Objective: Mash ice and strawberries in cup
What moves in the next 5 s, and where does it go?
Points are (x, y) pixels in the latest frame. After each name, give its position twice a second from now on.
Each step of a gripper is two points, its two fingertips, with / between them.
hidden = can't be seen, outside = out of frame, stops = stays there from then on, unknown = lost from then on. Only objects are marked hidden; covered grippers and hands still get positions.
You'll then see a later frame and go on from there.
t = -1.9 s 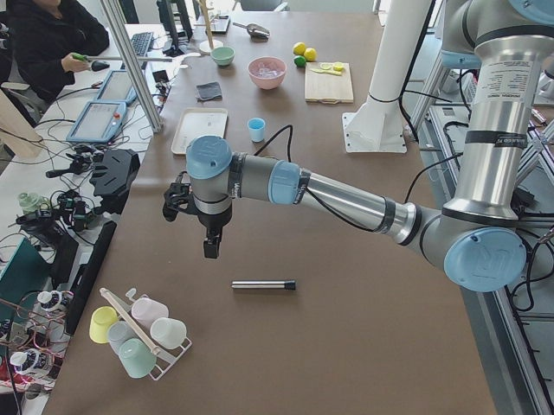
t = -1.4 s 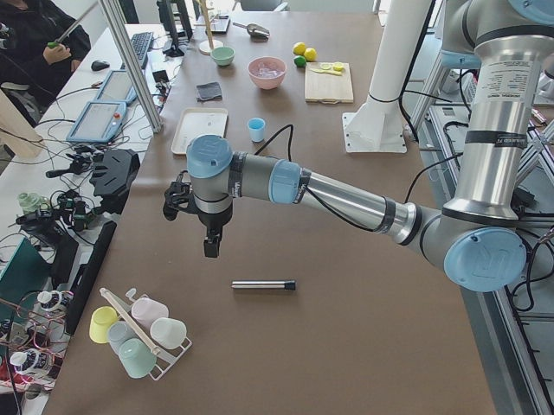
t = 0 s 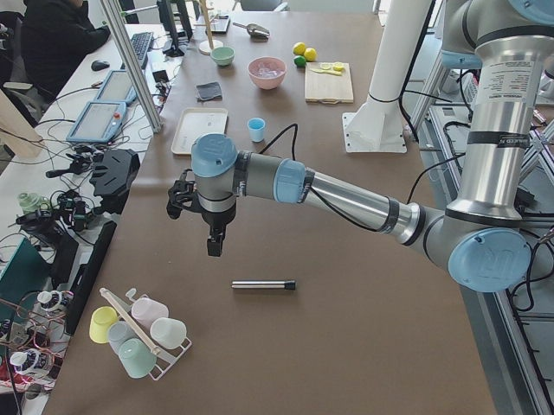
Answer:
clear ice cube: hidden hidden hidden hidden hidden (263, 74) (263, 74) (261, 73) (258, 75) (252, 94) (252, 105)
robot's right gripper: outside (272, 8)/(272, 1) (273, 30)/(267, 24) (271, 56)/(265, 48) (266, 69)/(262, 60) (262, 75)/(260, 68) (261, 75)/(259, 69) (260, 73)/(258, 67) (256, 72)/(254, 67) (251, 93)/(251, 88) (250, 117)/(252, 112)

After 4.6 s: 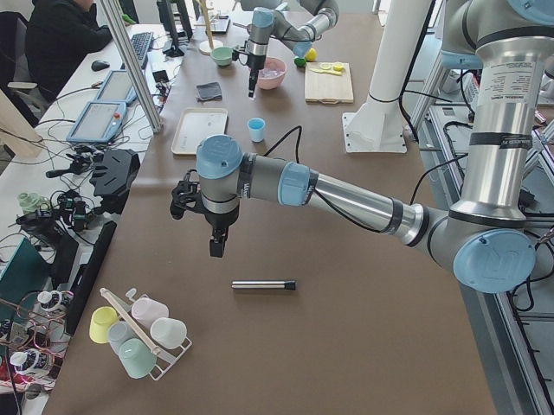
clear ice cube: (251, 98) (252, 106) (252, 115) (253, 119) hidden hidden hidden hidden hidden hidden hidden
robot's right gripper: (250, 98)/(251, 94) (250, 118)/(252, 113) (252, 120)/(253, 114) (252, 119)/(255, 110) (258, 92)/(257, 84) (271, 67)/(269, 59) (268, 69)/(267, 60) (264, 72)/(263, 64) (264, 72)/(263, 64) (265, 73)/(263, 66) (266, 75)/(265, 69)

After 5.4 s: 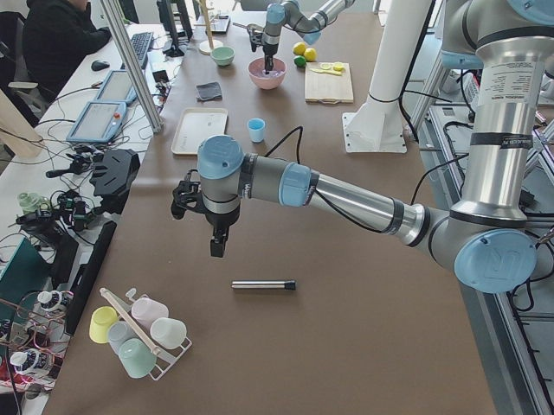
clear ice cube: (267, 74) (263, 77) (259, 79) (255, 81) (254, 91) (254, 101) (254, 110) hidden hidden hidden hidden
robot's left gripper: (220, 253)/(227, 223) (221, 254)/(228, 223) (221, 253)/(228, 223) (220, 253)/(227, 223) (219, 254)/(226, 224) (219, 254)/(226, 224) (218, 254)/(225, 224) (221, 246)/(227, 218) (223, 236)/(228, 213) (218, 223)/(224, 202) (216, 216)/(224, 197)
robot's right gripper: (266, 75)/(265, 71) (264, 70)/(263, 67) (261, 67)/(261, 64) (255, 80)/(255, 78) (253, 104)/(254, 101) (253, 111)/(254, 108) (253, 110)/(254, 106) (254, 76)/(254, 67) (255, 32)/(252, 26) (268, 11)/(263, 5) (276, 5)/outside

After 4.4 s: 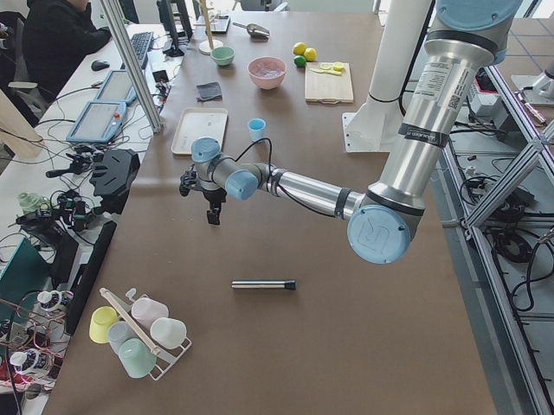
robot's left gripper: (218, 224)/(224, 204) (217, 217)/(224, 198) (211, 216)/(219, 198) (209, 217)/(216, 200) (209, 223)/(216, 207) (212, 221)/(216, 212) (210, 208)/(213, 202) (222, 170)/(223, 164) (232, 143)/(231, 137) (240, 131)/(239, 125) (255, 124)/(253, 118)
robot's right gripper: (266, 13)/(262, 7) (276, 5)/outside (283, 2)/outside (287, 0)/outside (287, 0)/outside (287, 0)/outside (288, 0)/outside (287, 0)/outside outside stops

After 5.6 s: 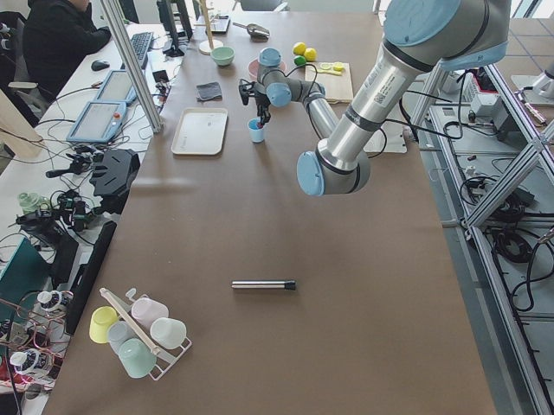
steel muddler with black tip: (264, 284) (264, 284) (264, 284) (264, 284) (264, 284) (264, 284) (261, 280) (255, 270) (248, 249) (237, 193) (226, 136)
robot's left gripper: (262, 125)/(260, 117) (261, 147)/(257, 131) (242, 208)/(241, 189) (238, 269)/(241, 246) (244, 287)/(246, 263) (251, 293)/(253, 272) (255, 292)/(256, 283) (255, 290)/(255, 283) (230, 250)/(232, 243) (184, 185)/(186, 178) (194, 129)/(196, 123)

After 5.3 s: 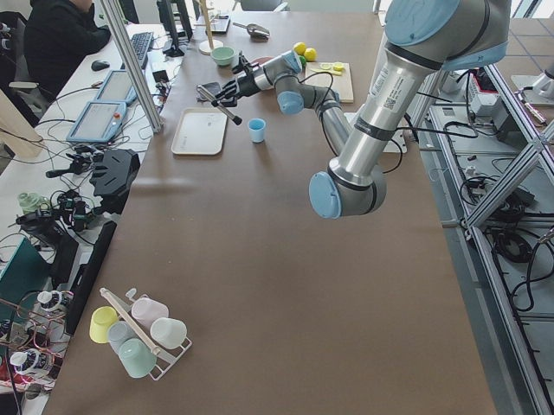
steel muddler with black tip: (220, 105) (229, 105) (237, 106) (242, 105) (243, 102) (244, 105) (243, 110) (241, 112) (238, 115) (243, 173) (248, 234)
robot's left gripper: (212, 106)/(213, 101) (225, 95)/(225, 91) (235, 102)/(235, 98) (240, 110)/(240, 106) (242, 107)/(241, 102) (237, 101)/(237, 97) (242, 114)/(242, 110) (238, 101)/(238, 96) (231, 115)/(231, 110) (238, 178)/(238, 173) (242, 250)/(243, 244)

